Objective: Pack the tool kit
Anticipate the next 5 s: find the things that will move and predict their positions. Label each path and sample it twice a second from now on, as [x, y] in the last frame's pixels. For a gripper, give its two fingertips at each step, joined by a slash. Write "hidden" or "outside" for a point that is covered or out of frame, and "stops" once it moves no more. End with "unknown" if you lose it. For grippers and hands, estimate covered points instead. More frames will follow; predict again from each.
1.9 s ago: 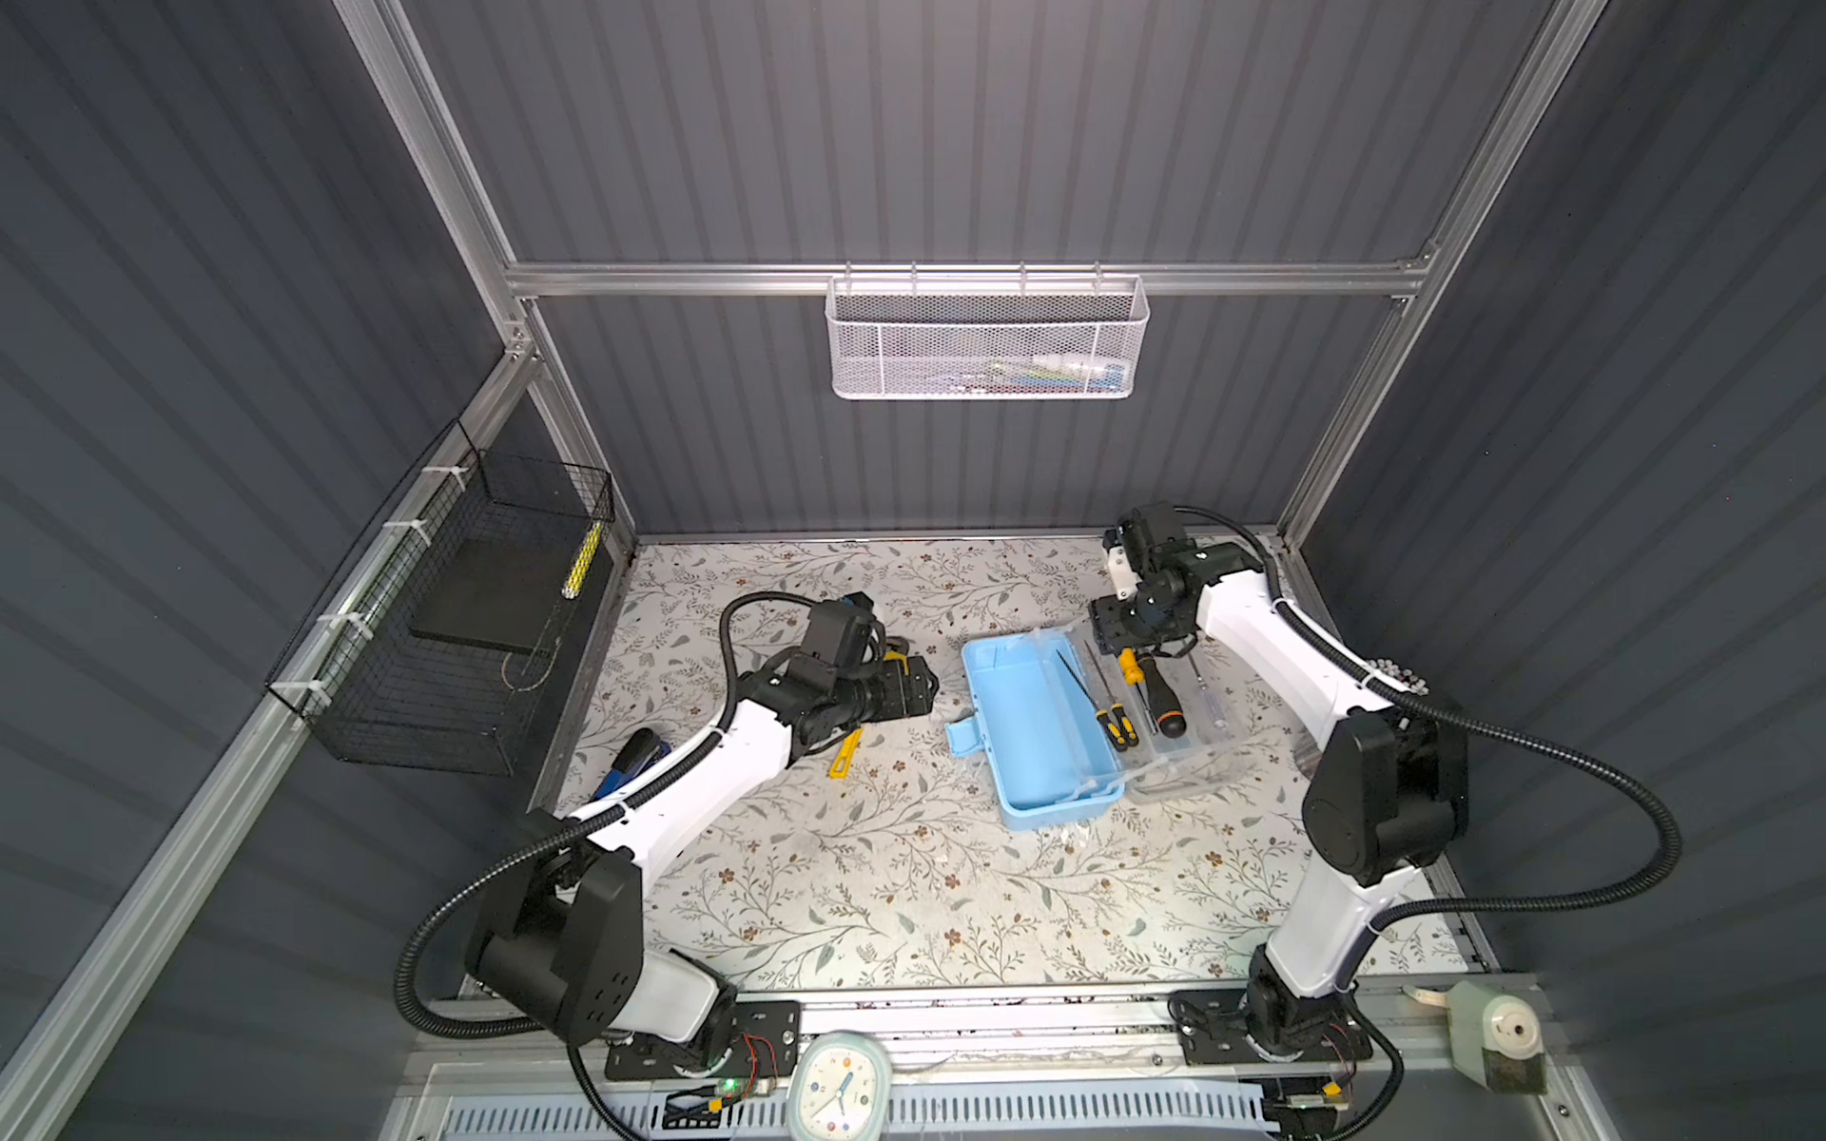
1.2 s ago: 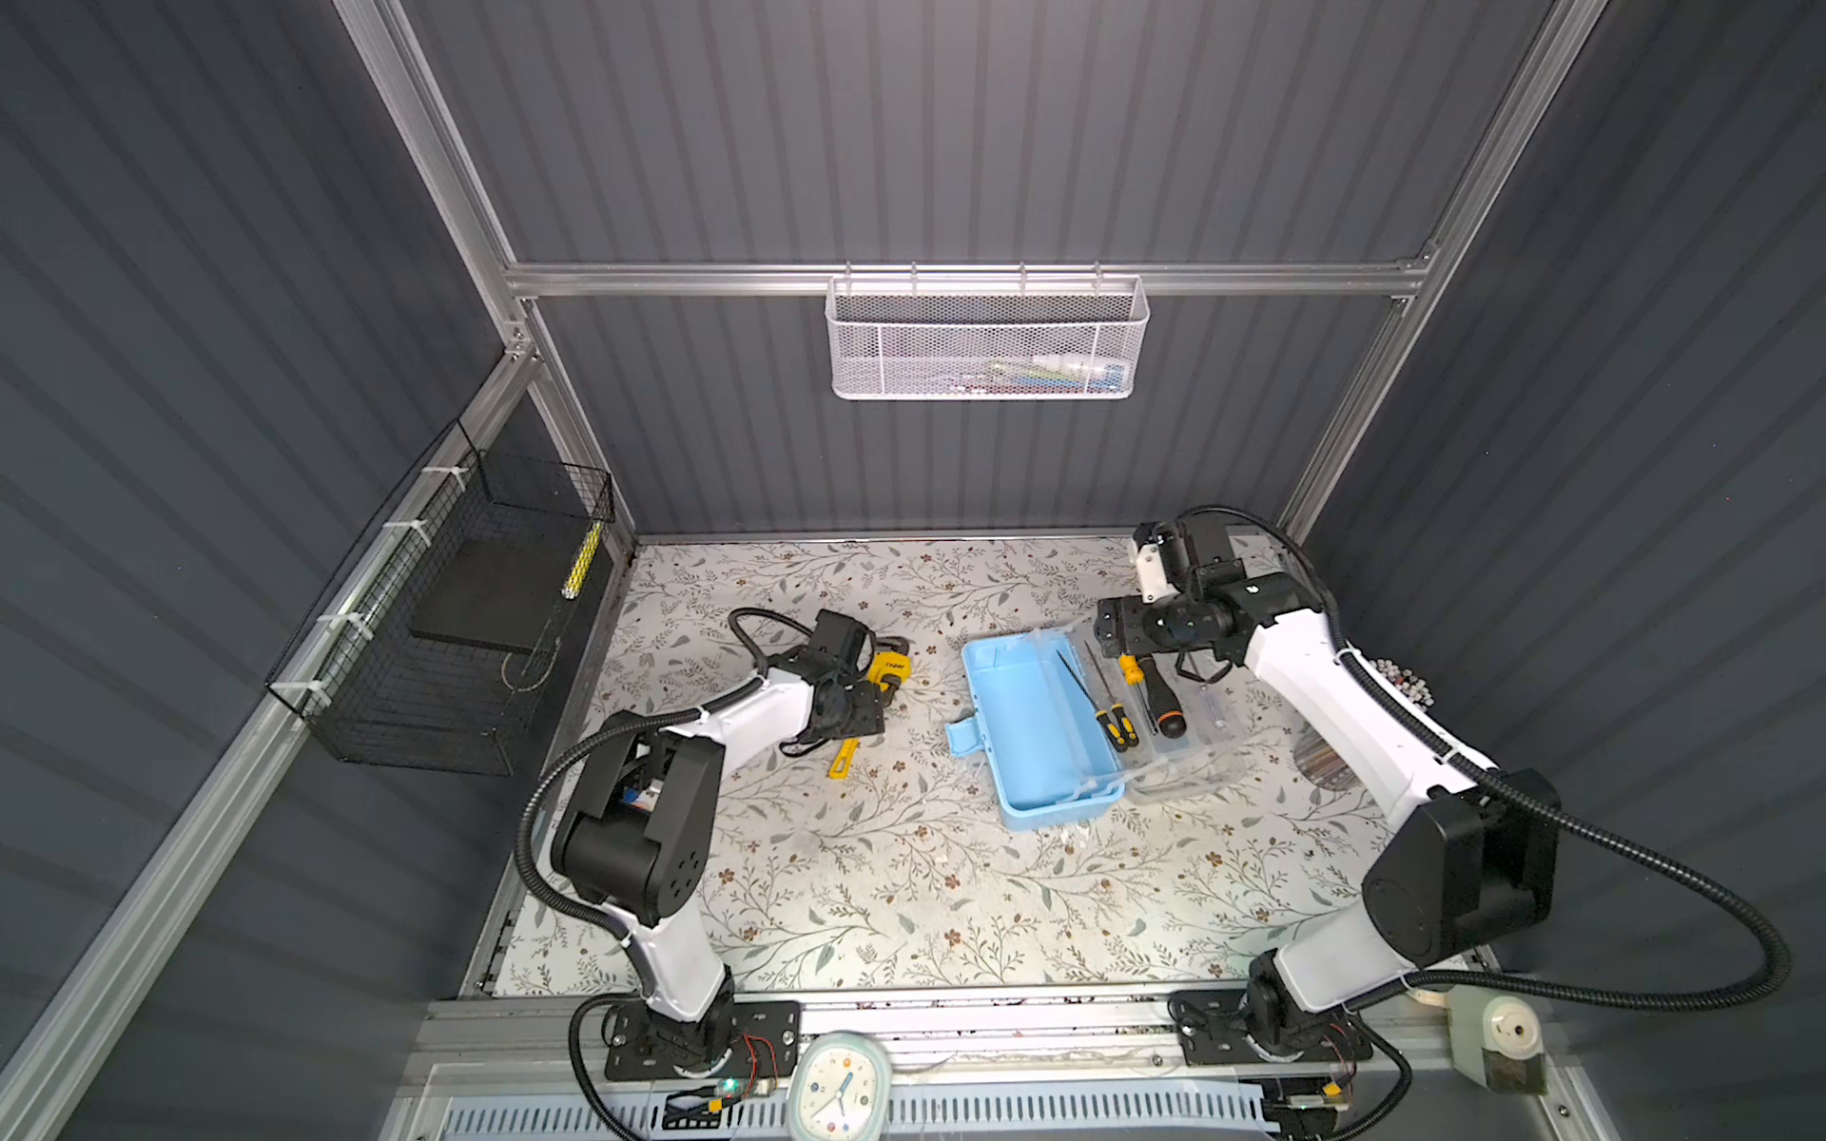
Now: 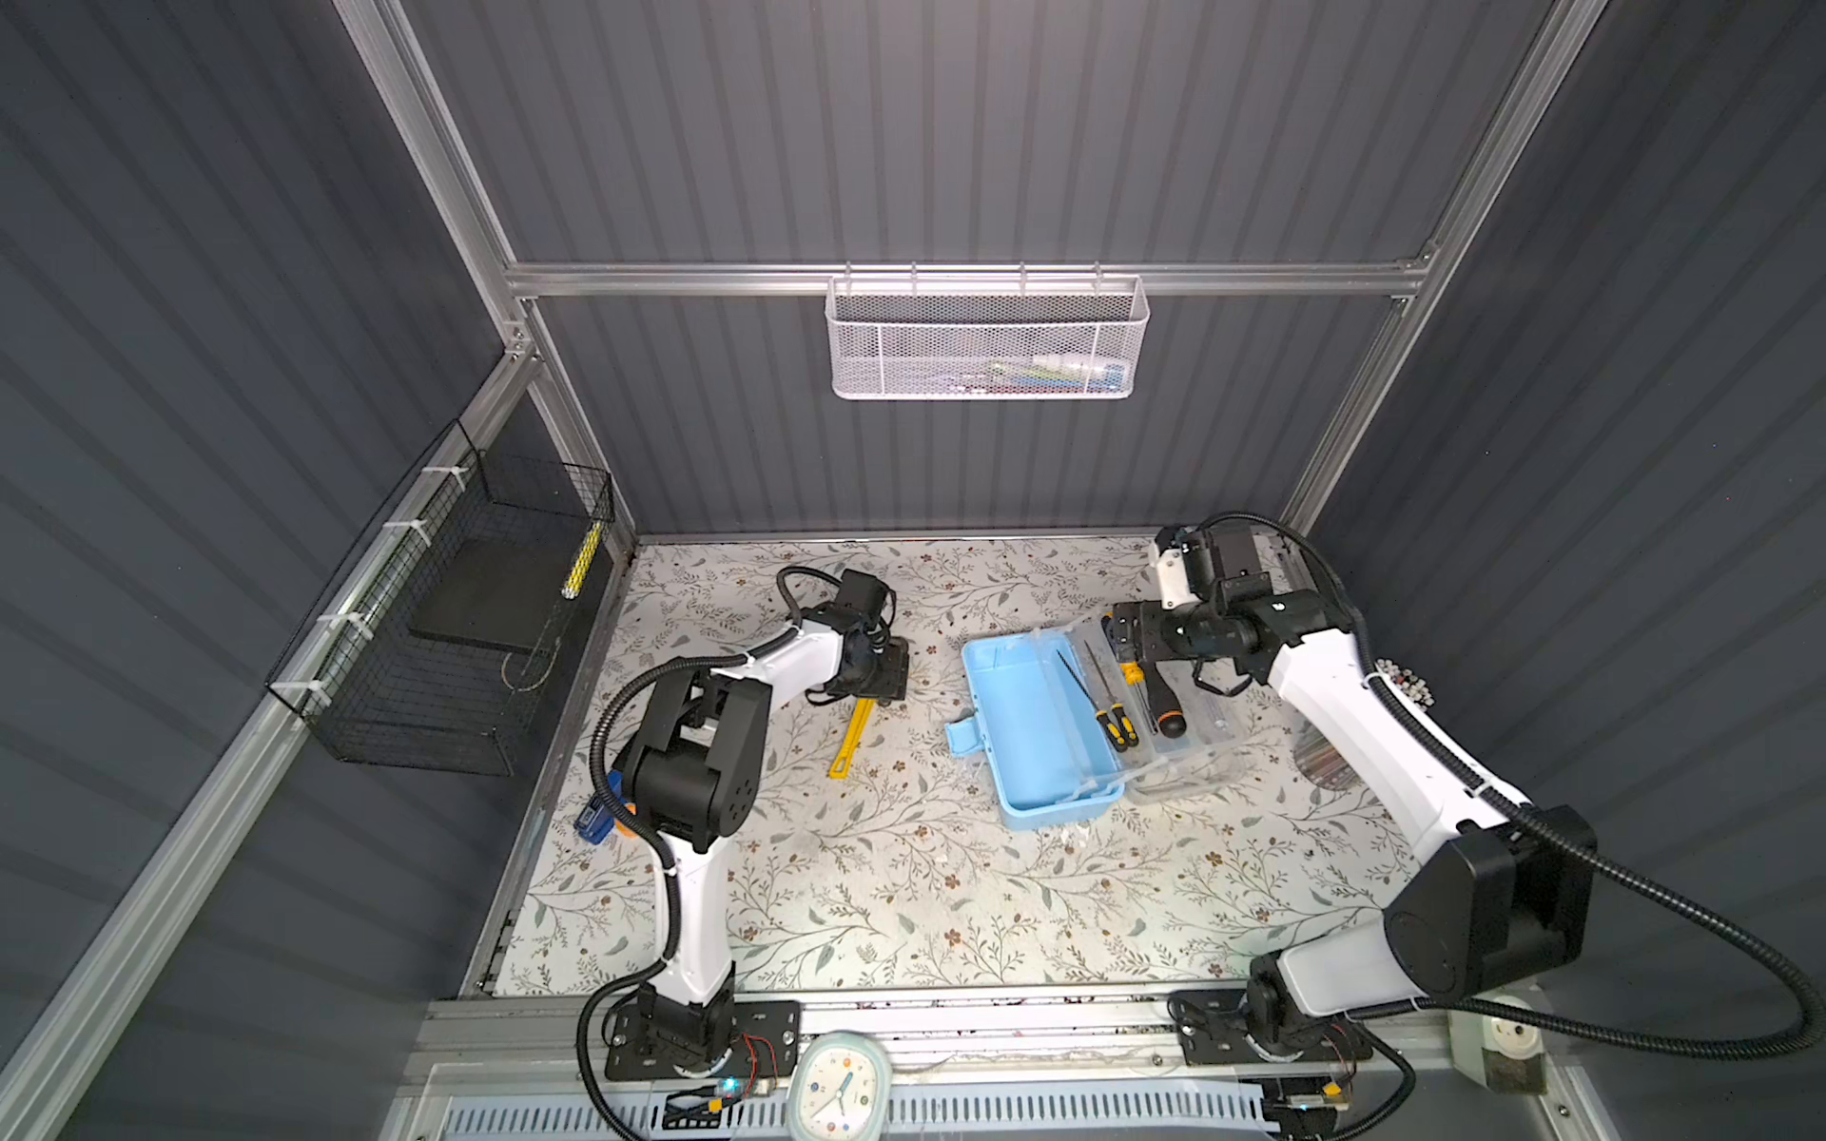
yellow pipe wrench: [867, 713] [867, 713] [870, 713] [870, 716] [882, 679] [925, 690] [989, 690] [998, 703] [1010, 710] stops
robot's left gripper: [861, 685]/[902, 687] [859, 691]/[894, 694] [865, 689]/[892, 691] [866, 692]/[894, 693] [877, 670]/[906, 664] [904, 682]/[935, 677] [986, 670]/[1020, 669] [981, 684]/[1014, 682] [993, 703]/[1025, 700] stops
robot's right gripper: [1109, 633]/[1179, 629] [1111, 632]/[1181, 629] [1125, 641]/[1196, 641] [1155, 644]/[1227, 653] [1169, 639]/[1240, 650] [1174, 639]/[1245, 653] [1190, 633]/[1263, 649] stops

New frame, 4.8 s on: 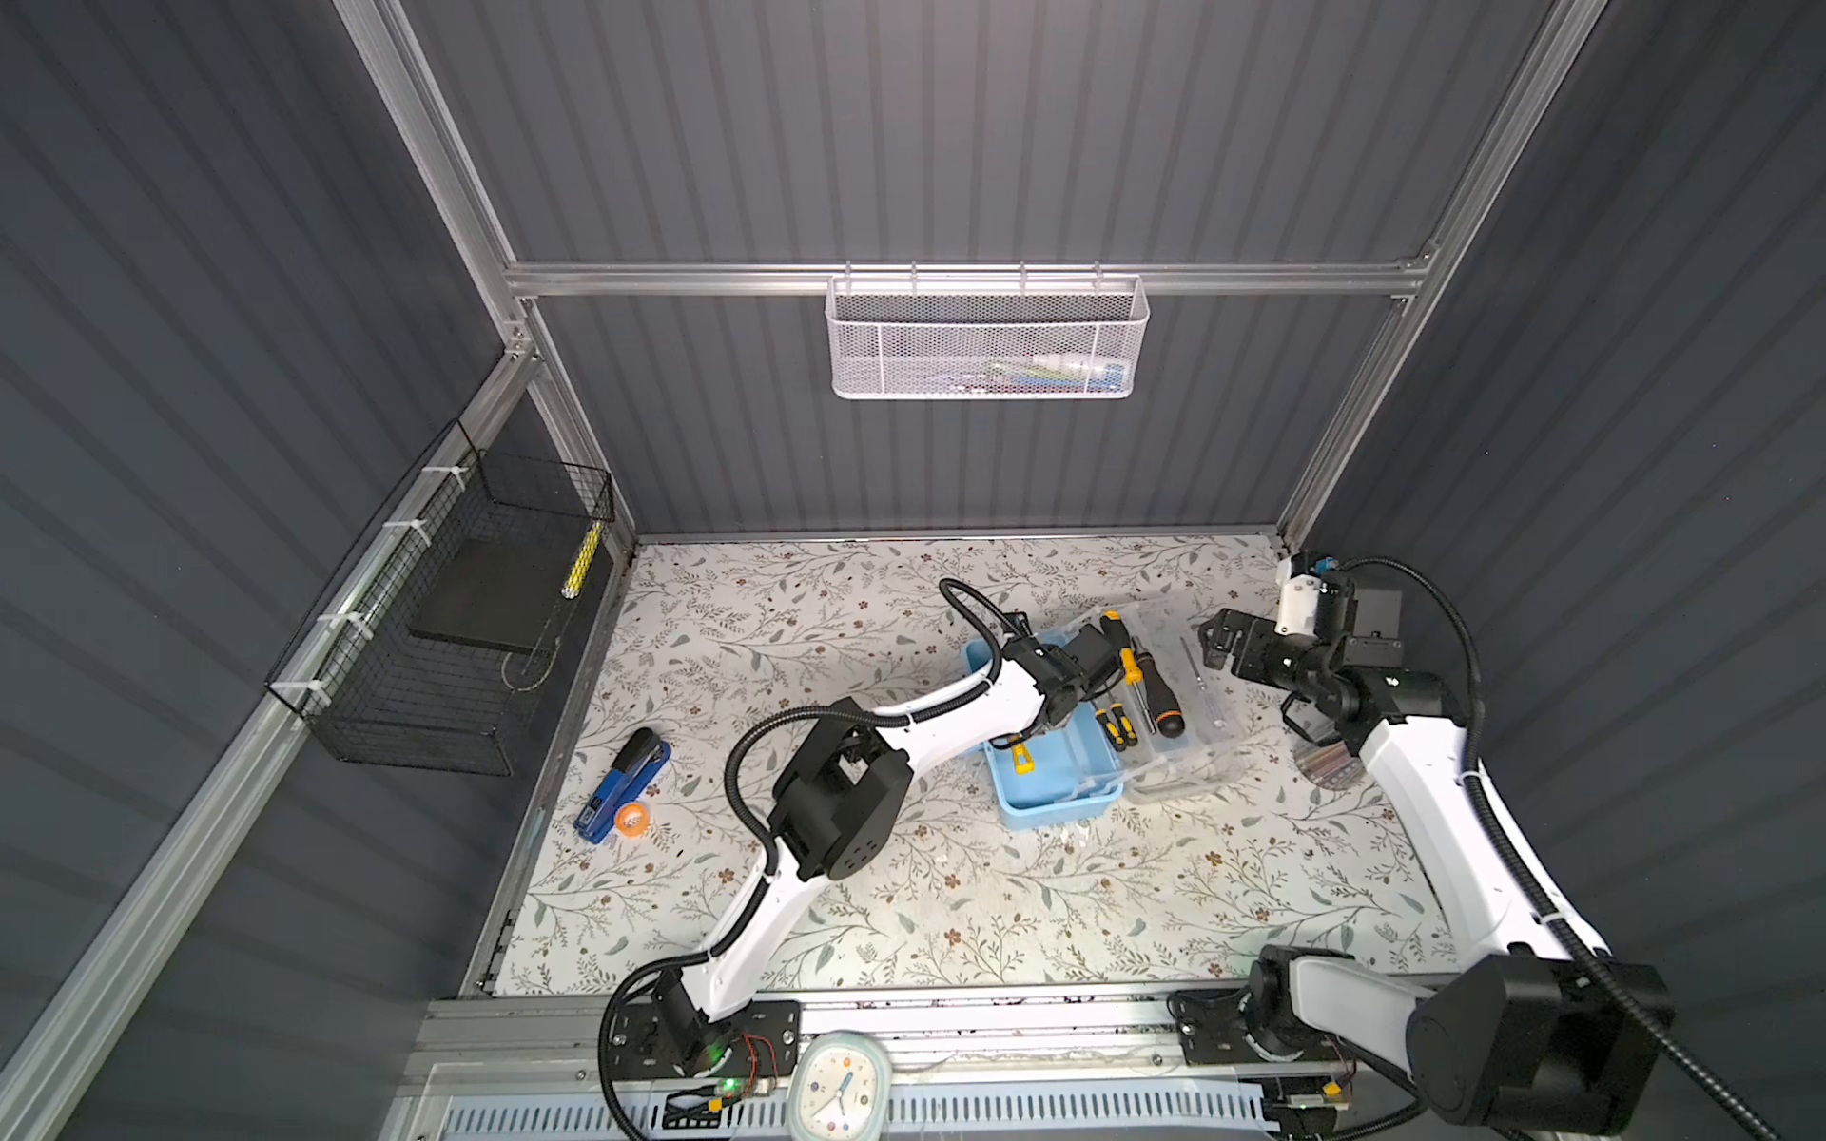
robot's left gripper: [993, 705]/[1023, 703] [993, 706]/[1026, 703] [990, 682]/[1040, 676] [995, 672]/[1048, 669] [967, 689]/[1027, 688] [985, 686]/[1042, 689] [1021, 700]/[1062, 702] [1032, 697]/[1072, 700] [1031, 704]/[1070, 706] [1025, 704]/[1060, 707] [1019, 706]/[1029, 707]
robot's right gripper: [1203, 630]/[1274, 650] [1201, 634]/[1272, 654] [1202, 641]/[1272, 662] [1204, 640]/[1263, 659] [1216, 628]/[1253, 635] [1219, 654]/[1249, 657] [1214, 665]/[1241, 667] [1207, 674]/[1225, 675] [1206, 673]/[1214, 673] [1191, 674]/[1197, 674] [1175, 669]/[1182, 669]

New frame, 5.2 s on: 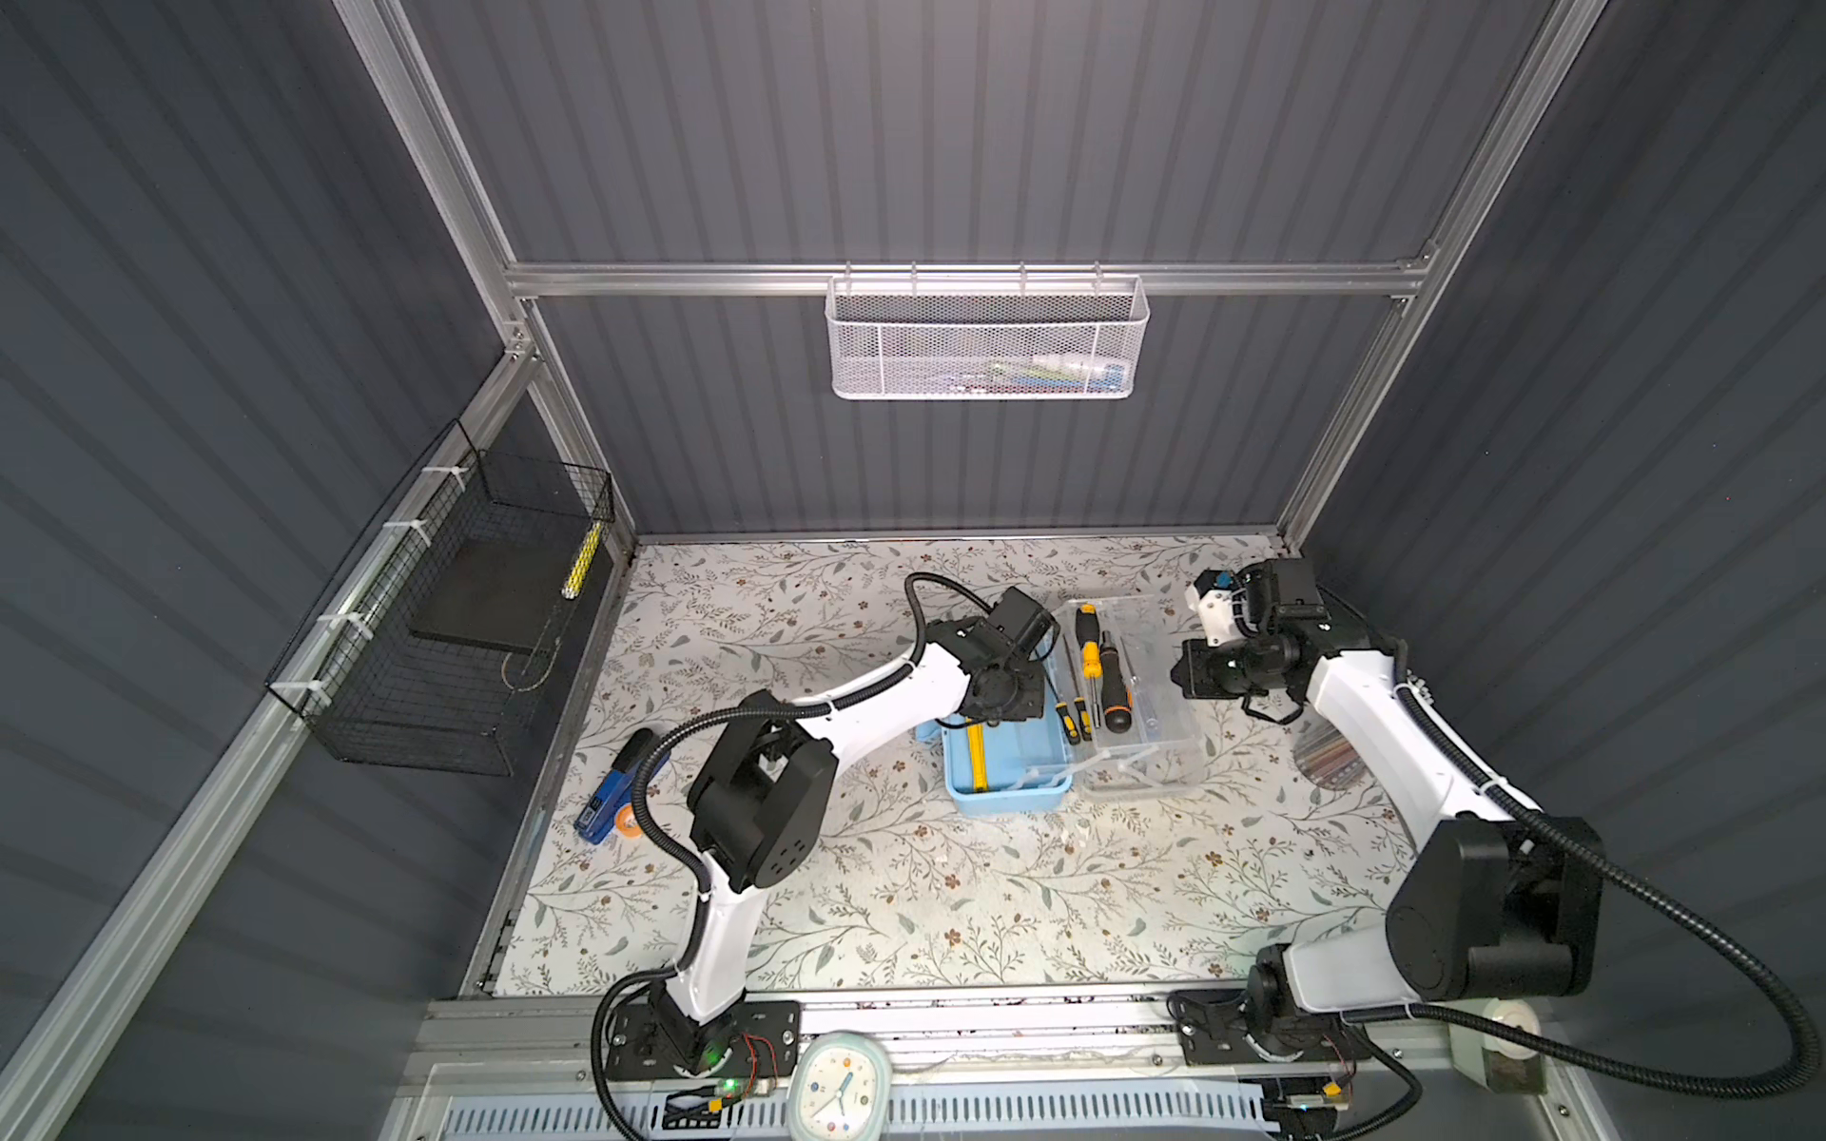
robot's left gripper: [1018, 706]/[1024, 706] [1013, 704]/[1017, 704] [961, 679]/[1020, 682] [910, 707]/[952, 706] [936, 721]/[945, 721] [931, 717]/[939, 717] [931, 716]/[942, 716] [911, 705]/[965, 705] [905, 693]/[959, 691] [924, 691]/[977, 690] [939, 692]/[978, 692]
robot's right gripper: [1173, 675]/[1180, 675] [1166, 682]/[1173, 682] [1167, 679]/[1174, 679] [1167, 678]/[1173, 679] [1160, 673]/[1166, 673] [1140, 668]/[1146, 668] [1111, 662]/[1117, 662] [1102, 654]/[1109, 654] stops

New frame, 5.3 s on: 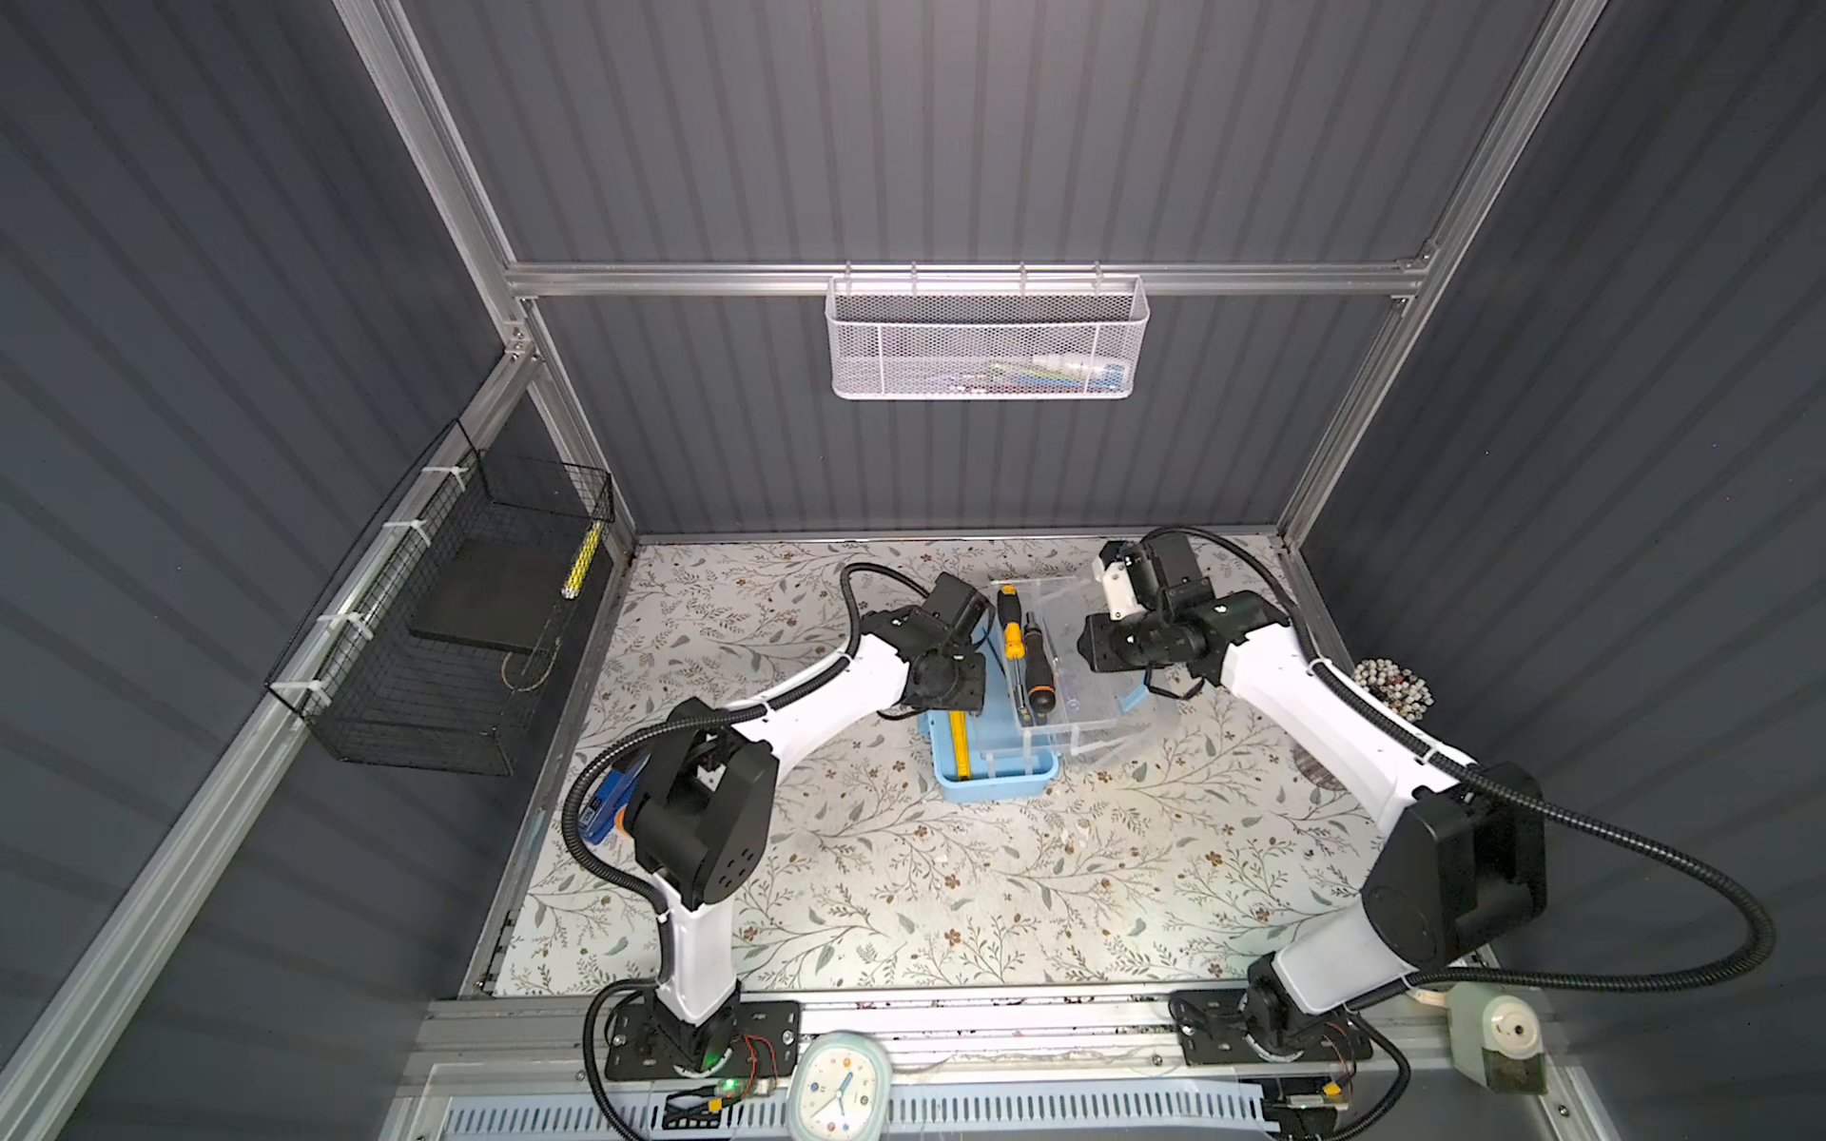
blue toolbox with clear lid: [1041, 687] [1041, 687] [1041, 685] [1038, 683] [1003, 690] [983, 696] [1017, 682] [1038, 671] [1032, 677] stops
robot's left gripper: [943, 692]/[975, 693] [942, 692]/[974, 693] [942, 692]/[974, 693] [939, 694]/[972, 694] [857, 693]/[926, 691] [842, 718]/[910, 712] [930, 722]/[988, 727] [938, 723]/[996, 738] [905, 728]/[962, 755] [896, 728]/[954, 761] [912, 725]/[969, 762]
robot's right gripper: [1078, 646]/[1101, 645] [1118, 612]/[1185, 611] [1119, 644]/[1174, 658] [1101, 637]/[1141, 656] [1045, 638]/[1082, 652] [1028, 653]/[1083, 661] [1055, 683]/[1112, 687] [1076, 654]/[1136, 649] [1061, 660]/[1106, 658] [1060, 686]/[1103, 688] [1070, 645]/[1125, 649]

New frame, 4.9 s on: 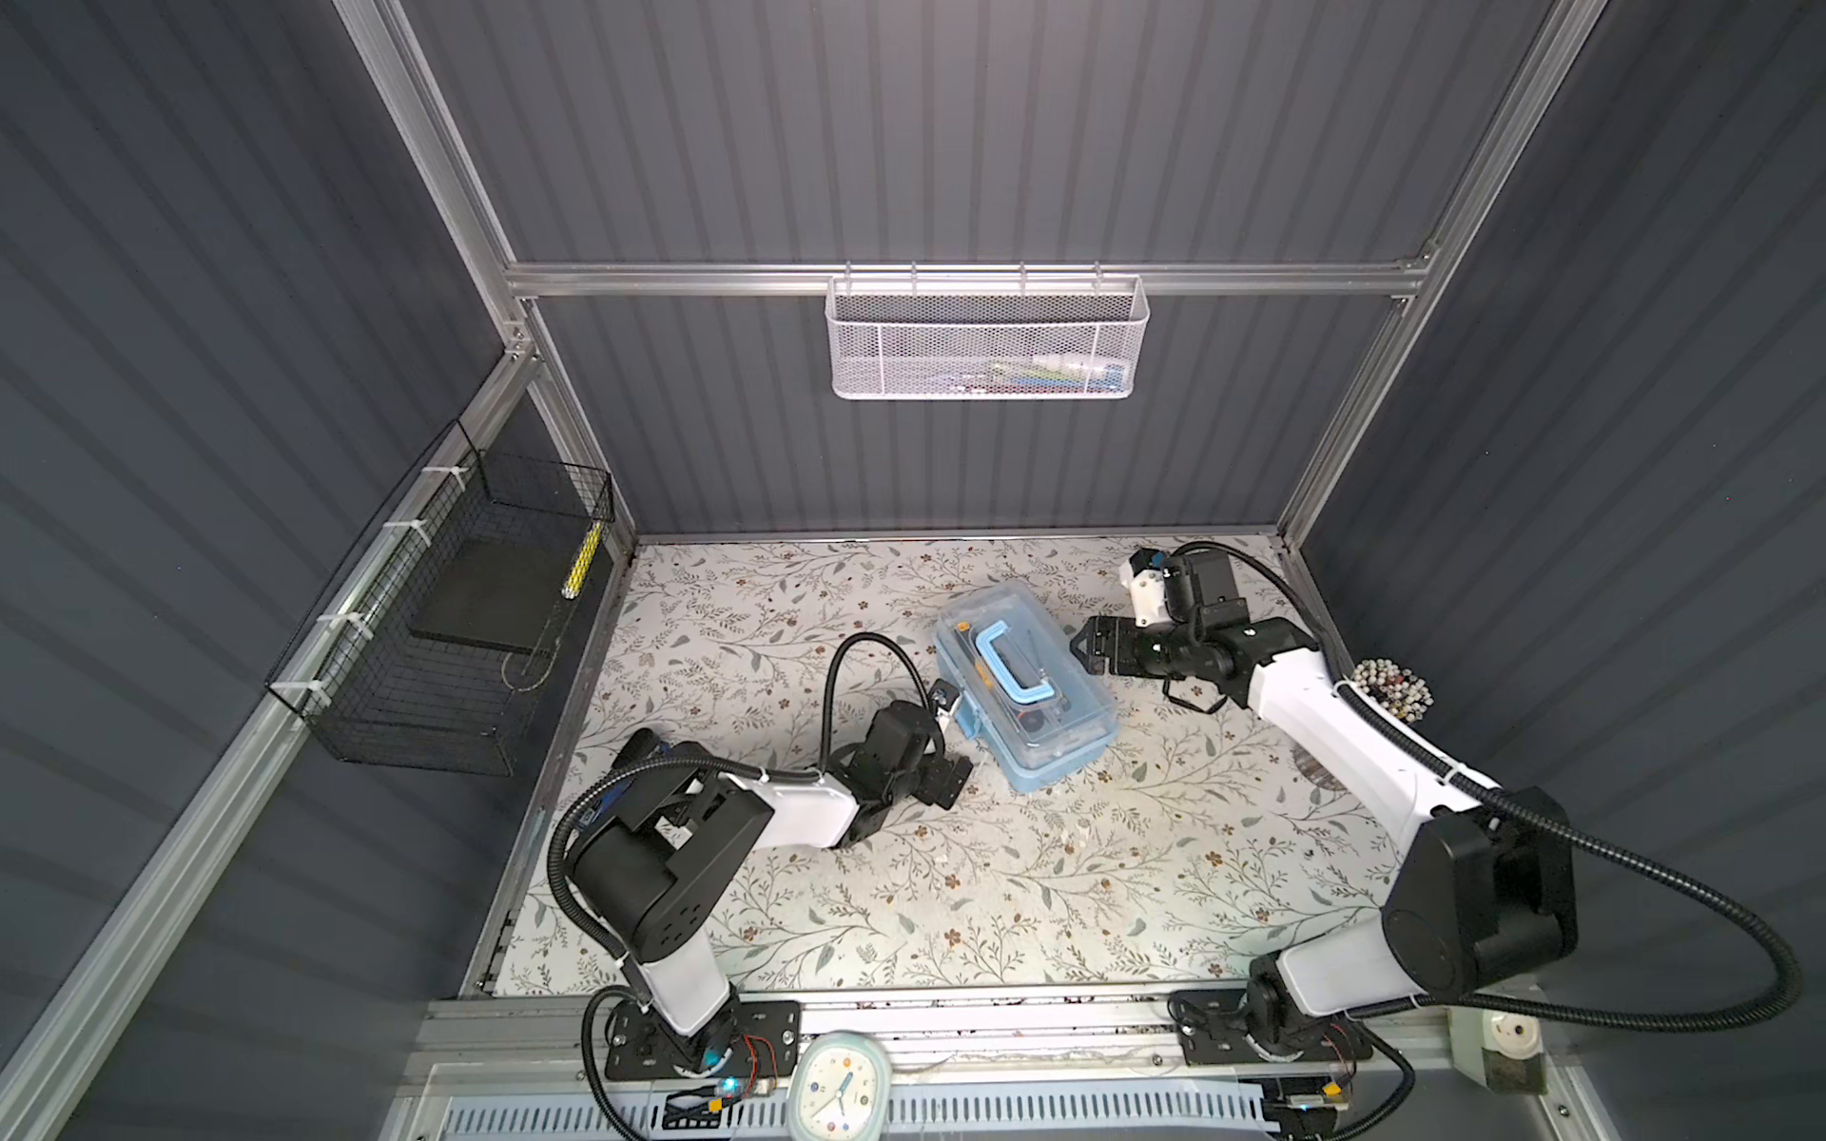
robot's left gripper: [910, 726]/[966, 762] [915, 724]/[973, 757] [916, 712]/[976, 738] [912, 713]/[973, 735] [899, 694]/[963, 712] [897, 692]/[962, 711] [891, 684]/[955, 704] stops
robot's right gripper: [1072, 647]/[1127, 651] [1059, 658]/[1110, 662] [1047, 669]/[1098, 672] [1046, 668]/[1098, 671] [1047, 669]/[1098, 671] [1049, 656]/[1102, 654] [1031, 654]/[1082, 645] [1012, 652]/[1048, 644] [1005, 658]/[1039, 651] stops

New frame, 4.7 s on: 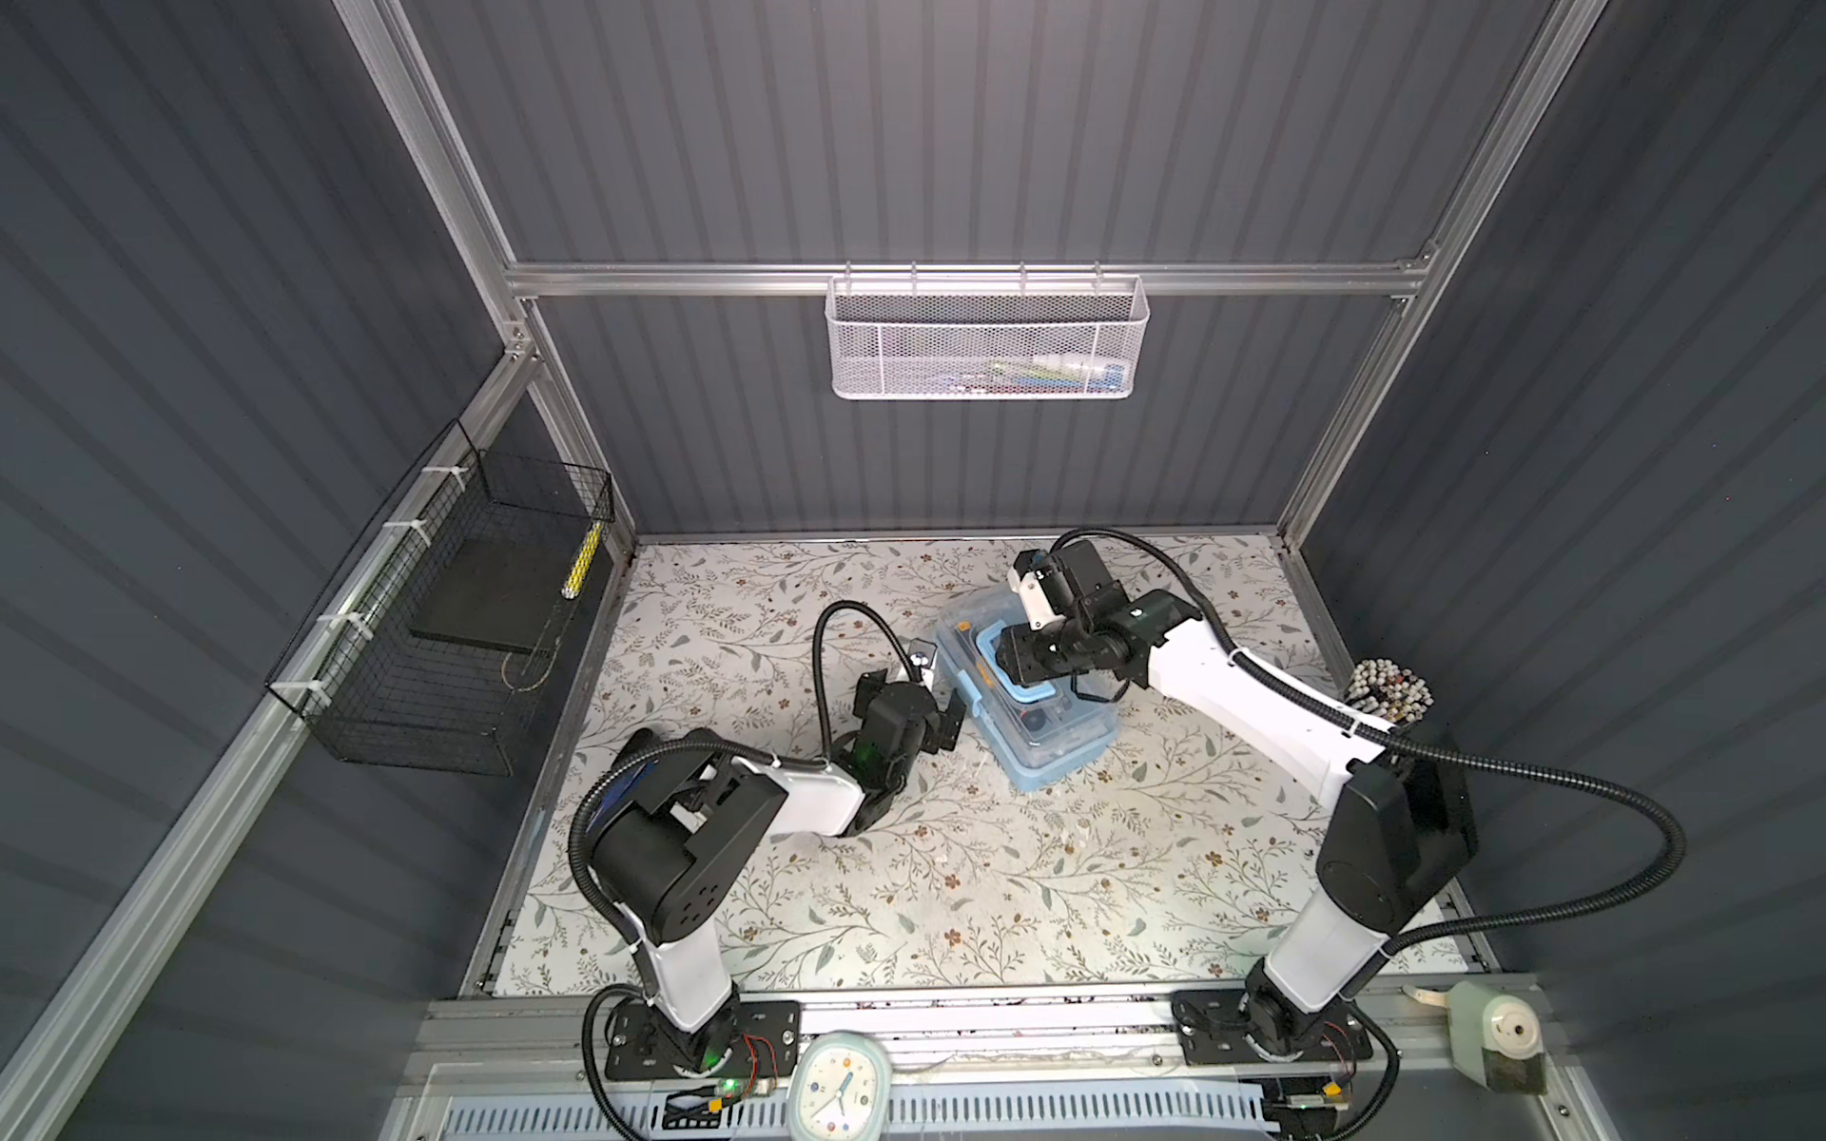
robot's right gripper: [997, 659]/[1030, 653] [1004, 661]/[1037, 655] [996, 664]/[1030, 659] [993, 676]/[1030, 668] [985, 676]/[1032, 661] [982, 679]/[1032, 654] [983, 678]/[1021, 656] [989, 671]/[1007, 662] [981, 673]/[987, 671] [976, 693]/[982, 691] [973, 688]/[980, 685]

